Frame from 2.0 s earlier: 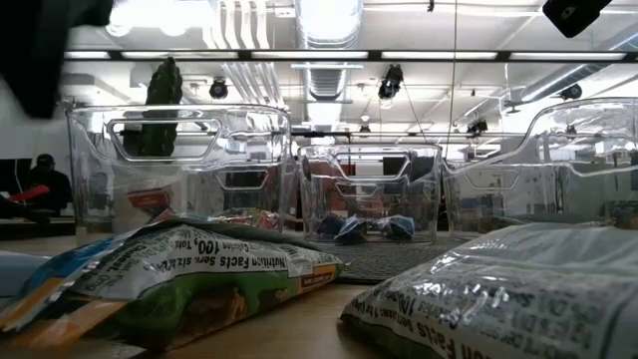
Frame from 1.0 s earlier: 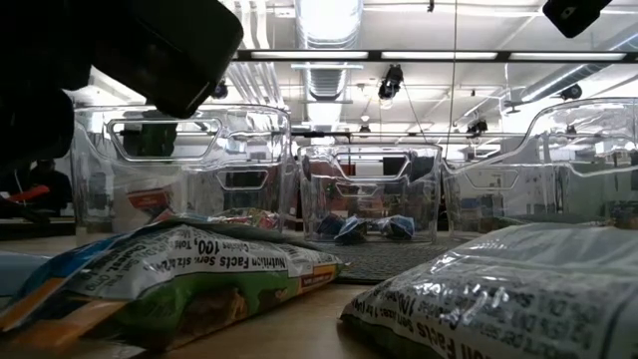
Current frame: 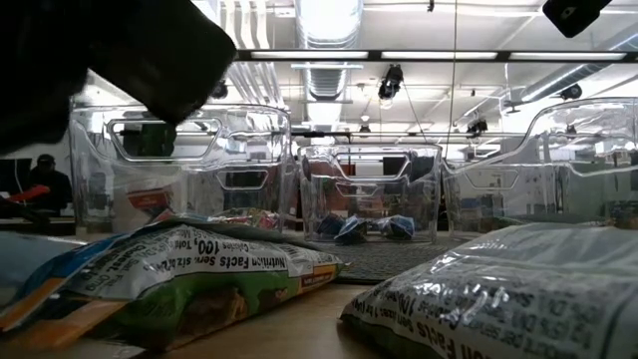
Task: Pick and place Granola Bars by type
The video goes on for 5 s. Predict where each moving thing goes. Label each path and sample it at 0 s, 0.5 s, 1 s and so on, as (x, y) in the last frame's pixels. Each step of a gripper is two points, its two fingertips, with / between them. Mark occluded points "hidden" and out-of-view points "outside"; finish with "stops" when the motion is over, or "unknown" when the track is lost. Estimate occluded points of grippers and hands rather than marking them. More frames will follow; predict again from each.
silver-backed granola bar: (22, 259) hidden hidden hidden hidden hidden (503, 50) (504, 60) (505, 72) (505, 85) (508, 101)
left gripper: outside outside outside outside outside outside (514, 57)/(506, 68) (516, 61)/(506, 75) (519, 67)/(504, 84) (521, 73)/(503, 94) (519, 79)/(495, 102)

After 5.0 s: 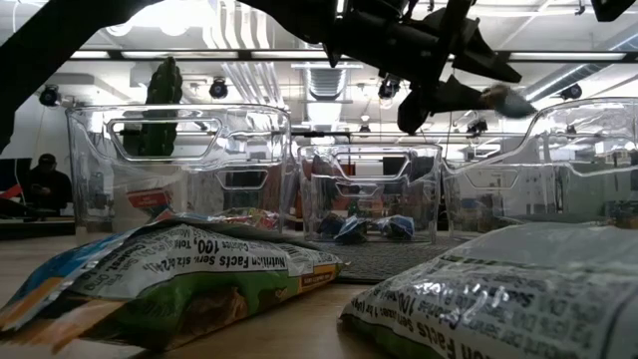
silver-backed granola bar: (508, 101) (493, 223) stops

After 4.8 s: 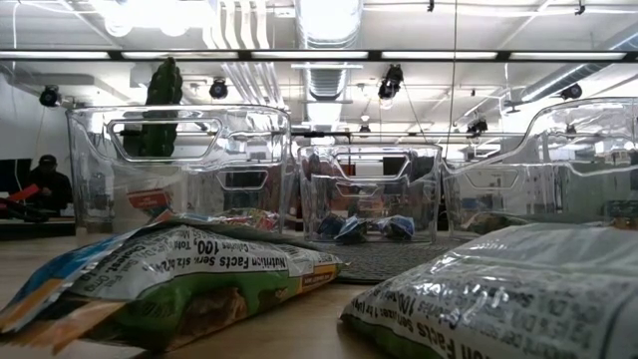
green granola bar with orange ends: (174, 284) (174, 284) (174, 284) (174, 284) (174, 284) (174, 284) (174, 284) (174, 284) (174, 284) (186, 283) (200, 281)
right gripper: outside outside outside outside outside outside outside (244, 177)/(334, 177) (260, 157)/(376, 154) (267, 184)/(386, 189) (271, 224)/(385, 240)

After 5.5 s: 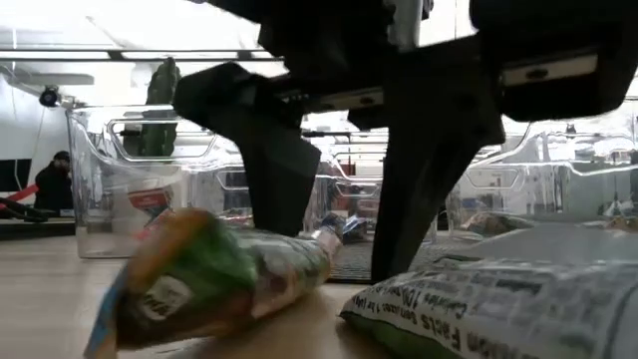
green granola bar with orange ends: (214, 279) (181, 279) (262, 117) (357, 3) hidden hidden hidden hidden (578, 4) (581, 39) (587, 106)
right gripper: (275, 264)/(384, 290) (271, 269)/(331, 303) (297, 137)/(337, 155) outside outside outside outside outside outside (594, 66)/(615, 72) (594, 101)/(626, 107)

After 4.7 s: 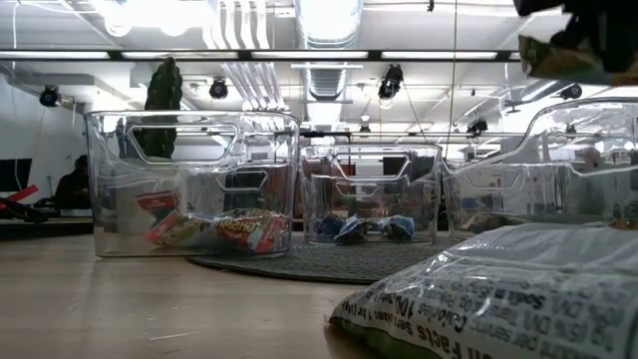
green granola bar with orange ends: (582, 62) (590, 135) (598, 191) (603, 224) stops
right gripper: (594, 66)/(615, 72) (594, 124)/(634, 130) outside outside outside outside outside outside outside outside outside

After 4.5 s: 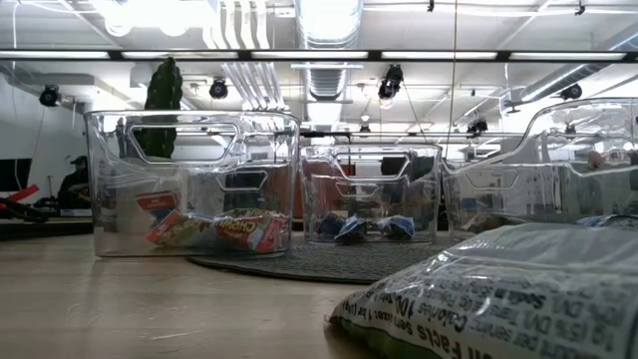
left gripper: outside outside outside outside outside (380, 104)/(442, 111) (372, 149)/(433, 159) (359, 224)/(419, 238) (357, 263)/(405, 274) (363, 278)/(392, 279) (367, 287)/(385, 282)

